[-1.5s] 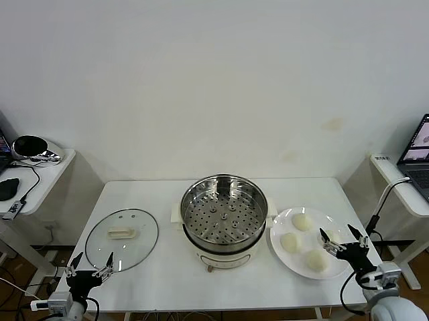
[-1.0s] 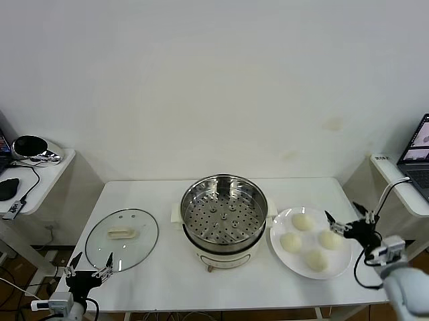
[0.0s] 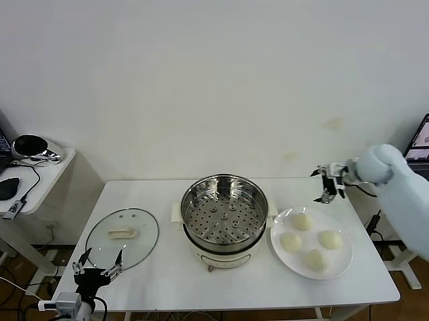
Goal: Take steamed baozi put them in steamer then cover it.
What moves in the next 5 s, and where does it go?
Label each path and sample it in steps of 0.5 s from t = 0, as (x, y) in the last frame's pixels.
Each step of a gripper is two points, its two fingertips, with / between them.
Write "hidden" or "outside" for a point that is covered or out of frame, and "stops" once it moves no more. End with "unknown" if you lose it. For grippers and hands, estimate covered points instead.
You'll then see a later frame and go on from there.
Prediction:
white baozi: (302, 221) (302, 221) (302, 221) (302, 221) (300, 217) (298, 201) (277, 191) (253, 182) (229, 174) (222, 179) (220, 188)
robot's left gripper: (91, 246)/(122, 248) (97, 248)/(127, 249) (100, 249)/(129, 251) (102, 250)/(131, 252) (104, 250)/(133, 252) (107, 246)/(136, 249) (108, 243)/(137, 246) (108, 246)/(138, 249) (109, 248)/(138, 251) (109, 250)/(138, 252) (110, 251)/(139, 254)
robot's right gripper: (311, 183)/(315, 205) (311, 204)/(316, 225) (303, 208)/(306, 229) (303, 211)/(305, 231) (305, 213)/(306, 228) (295, 184)/(297, 200) (257, 154)/(263, 169) (223, 157)/(238, 168) (216, 171)/(232, 176) (211, 184)/(228, 188) (212, 191)/(229, 194)

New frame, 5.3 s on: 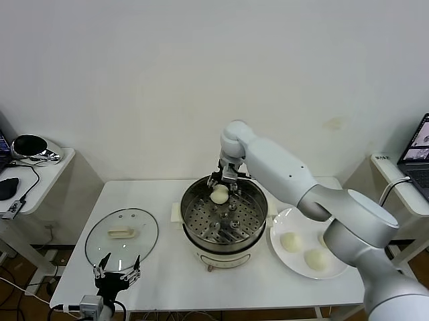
white baozi: (291, 242) (291, 242) (291, 242) (291, 242) (291, 242) (291, 242) (291, 242) (291, 242) (291, 242) (292, 241) (296, 234)
robot's left gripper: (111, 251)/(140, 254) (115, 250)/(143, 253) (114, 249)/(143, 252) (108, 247)/(137, 249) (111, 248)/(140, 250) (114, 250)/(142, 252) (114, 251)/(142, 252) (116, 252)/(144, 254) (117, 253)/(144, 255) (117, 254)/(145, 256) (121, 251)/(148, 253)
robot's right gripper: (210, 193)/(227, 197) (208, 187)/(231, 195) (223, 161)/(242, 179) (273, 157)/(282, 181) (299, 186)/(304, 210) (300, 214)/(305, 238) (294, 222)/(297, 245) (292, 228)/(296, 251) (292, 231)/(295, 253) (293, 235)/(296, 251) (299, 219)/(301, 234)

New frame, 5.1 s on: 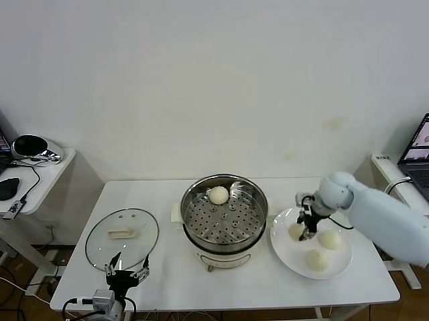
white baozi: (298, 231) (279, 201) (243, 199) (207, 197) (202, 207) (200, 215) stops
robot's left gripper: (122, 250)/(149, 253) (122, 244)/(150, 246) (124, 243)/(152, 246) (120, 241)/(149, 244) (123, 242)/(152, 245) (126, 242)/(155, 245) (128, 243)/(157, 246) (127, 245)/(155, 248) (129, 251)/(157, 254) (133, 256)/(161, 259) (131, 256)/(159, 259)
robot's right gripper: (298, 213)/(300, 228) (272, 169)/(273, 184) (224, 171)/(226, 187) (206, 195)/(209, 210) (203, 206)/(205, 221) (200, 206)/(203, 223) (208, 193)/(212, 216) (263, 174)/(268, 199) (309, 207)/(315, 232) (321, 232)/(327, 256) (319, 244)/(326, 269)

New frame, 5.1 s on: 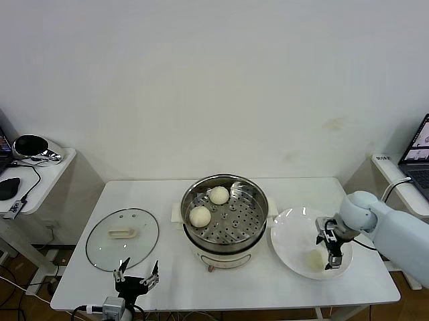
white baozi: (316, 260) (316, 260) (317, 259) (318, 247) (301, 205) (249, 175) (225, 189) (224, 211) (223, 227) (222, 231) (221, 231)
robot's left gripper: (131, 257)/(159, 260) (132, 258)/(160, 262) (134, 258)/(162, 262) (137, 257)/(164, 260) (138, 254)/(165, 258) (135, 255)/(164, 258) (135, 252)/(163, 255) (133, 251)/(162, 253) (136, 251)/(165, 254) (136, 250)/(165, 253) (142, 250)/(170, 253)
robot's right gripper: (318, 245)/(325, 270) (315, 248)/(322, 272) (317, 250)/(322, 269) (319, 243)/(323, 258) (291, 186)/(295, 200) (236, 170)/(249, 183) (215, 193)/(232, 198) (217, 216)/(233, 217) (216, 231)/(233, 231) (211, 231)/(234, 231) (220, 198)/(246, 209)

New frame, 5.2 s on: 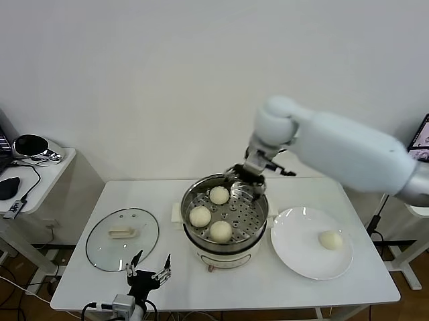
white baozi: (330, 239) (330, 239) (330, 239) (330, 239) (330, 239) (330, 239) (330, 239) (330, 237) (321, 217) (291, 192) (259, 183)
robot's left gripper: (143, 249)/(171, 253) (142, 253)/(170, 257) (143, 256)/(171, 261) (142, 261)/(170, 265) (143, 263)/(170, 267) (142, 263)/(170, 267) (143, 265)/(170, 269) (144, 266)/(171, 270) (146, 262)/(174, 266) (138, 254)/(166, 258) (135, 250)/(164, 253)
robot's right gripper: (238, 181)/(261, 199) (301, 177)/(311, 201) (328, 207)/(334, 231) (332, 223)/(336, 246) (327, 224)/(331, 247) (329, 227)/(333, 249) (330, 229)/(334, 251) (331, 232)/(333, 246) (325, 212)/(327, 225) (285, 175)/(287, 189) (252, 180)/(256, 193)

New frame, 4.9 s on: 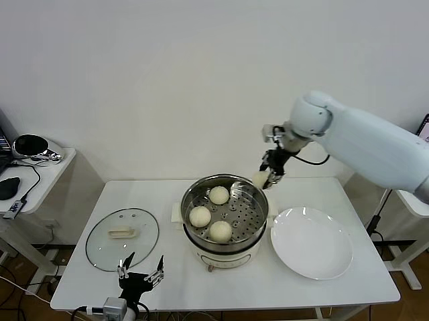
white baozi: (261, 179) (253, 194) (245, 207) stops
robot's left gripper: (135, 251)/(164, 255) (134, 249)/(163, 251) (134, 246)/(163, 249) (136, 247)/(165, 249) (125, 248)/(154, 248) (108, 242)/(138, 241) (88, 234)/(119, 236) (93, 215)/(110, 228) (110, 219)/(118, 234) (109, 217)/(115, 234) (108, 213)/(115, 229)
robot's right gripper: (259, 176)/(262, 189) (242, 193)/(246, 206) (245, 202)/(249, 215) (245, 187)/(250, 209) (247, 109)/(239, 134) (303, 84)/(278, 101) (352, 142)/(326, 145) (365, 168)/(339, 168) (369, 179)/(342, 177) (370, 184)/(343, 182) (370, 186)/(343, 185)

